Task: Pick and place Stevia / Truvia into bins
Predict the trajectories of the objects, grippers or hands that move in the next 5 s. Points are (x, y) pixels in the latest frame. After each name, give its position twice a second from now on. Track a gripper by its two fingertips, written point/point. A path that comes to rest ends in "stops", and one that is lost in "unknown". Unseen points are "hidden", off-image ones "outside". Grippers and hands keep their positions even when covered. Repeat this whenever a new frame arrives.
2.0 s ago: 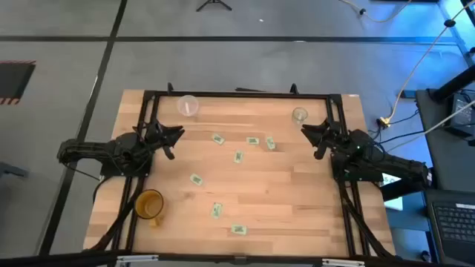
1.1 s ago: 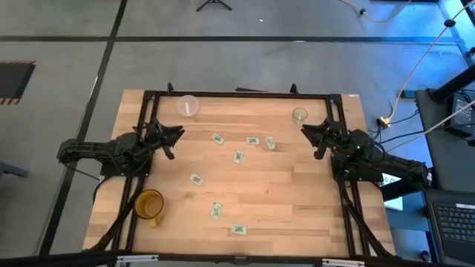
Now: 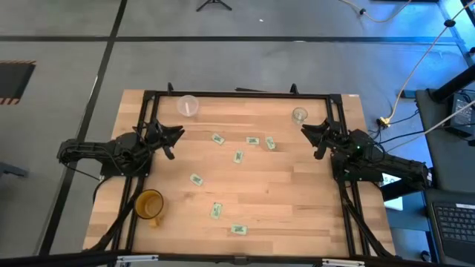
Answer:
robot's left gripper: (184, 127)/(185, 130) (184, 127)/(185, 130) (181, 123)/(183, 126) (188, 125)/(189, 128) (207, 124)/(208, 128) (214, 132)/(213, 136) (214, 137)/(213, 140) (214, 136)/(212, 138) (214, 138)/(213, 140) (214, 137)/(214, 137) (216, 113)/(216, 113)

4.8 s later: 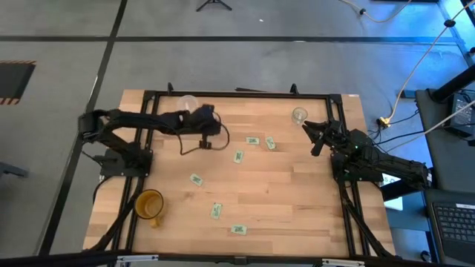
robot's left gripper: (220, 125)/(220, 125) (194, 99)/(194, 99) (181, 105)/(181, 105) (184, 108)/(184, 108) (187, 107)/(187, 107) (187, 107)/(187, 107) (186, 106)/(187, 108) (199, 100)/(200, 104) (199, 141)/(198, 144) (196, 169)/(195, 172) (196, 177)/(195, 178)

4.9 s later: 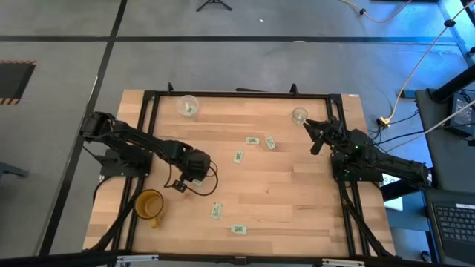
green sweetener packet: (196, 179) (205, 174) (214, 169) (219, 168) (222, 166) (225, 167) stops
robot's left gripper: (196, 177)/(196, 178) (201, 176)/(200, 177) (212, 167)/(211, 168) (217, 166)/(217, 167) (223, 163)/(222, 164) (227, 167)/(226, 168) stops
robot's right gripper: (304, 123)/(306, 120) (301, 128)/(303, 124) (297, 126)/(300, 121) (270, 136)/(270, 130) (250, 158)/(247, 154) (236, 171)/(233, 167) (238, 176)/(234, 172) (238, 176)/(235, 173) (236, 172)/(233, 169) stops

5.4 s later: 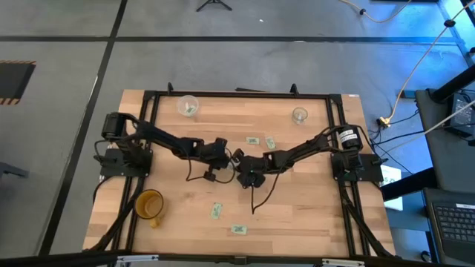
green sweetener packet: (229, 166) (232, 151) (235, 134) (235, 131) (234, 132) (233, 132) hidden hidden hidden hidden hidden
robot's left gripper: (229, 161)/(228, 162) (223, 134)/(223, 140) (226, 122)/(226, 129) (230, 126)/(230, 134) (230, 129)/(230, 130) (230, 130)/(230, 130) (225, 119)/(225, 119) (191, 104)/(191, 104) (186, 105)/(186, 105) (186, 106)/(186, 107) (197, 106)/(198, 108)
robot's right gripper: (235, 170)/(235, 170) (232, 152)/(232, 151) (238, 133)/(238, 133) (238, 136)/(238, 136) (238, 136)/(238, 135) (238, 136)/(238, 135) (242, 134)/(243, 126) (249, 131)/(249, 123) stops

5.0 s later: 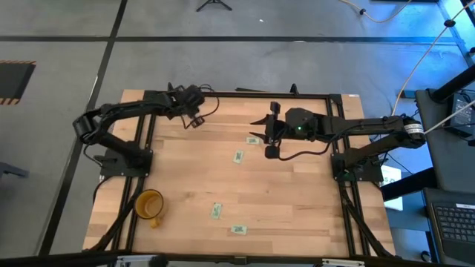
robot's left gripper: (197, 106)/(198, 108) (227, 138)/(227, 138) (237, 155)/(237, 155) stops
robot's right gripper: (250, 133)/(250, 124) (247, 139)/(247, 132) (253, 139)/(253, 132) (250, 146)/(252, 141) (247, 144)/(250, 140) (247, 149)/(251, 147) (244, 155)/(248, 153) (242, 156)/(246, 154) stops

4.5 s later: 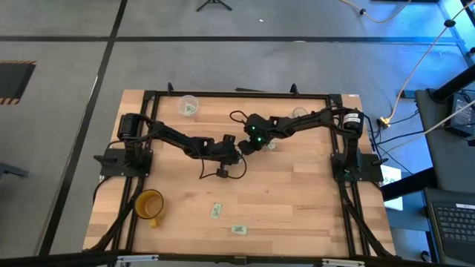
green sweetener packet: (240, 156) (240, 156) (240, 156) (240, 150) (237, 122) (233, 117) (231, 121) (229, 124) stops
robot's left gripper: (238, 158)/(238, 158) (238, 157)/(238, 157) (238, 156)/(238, 157) (234, 134)/(234, 139) (228, 125)/(229, 130) (223, 121)/(225, 125) (225, 121)/(226, 126) (226, 126)/(227, 131) (227, 127)/(227, 132) stops
robot's right gripper: (242, 153)/(244, 152) (242, 153)/(243, 152) (243, 152)/(243, 152) (240, 150)/(240, 150) (238, 122)/(238, 122) (237, 115)/(237, 115) (234, 121)/(234, 121) stops

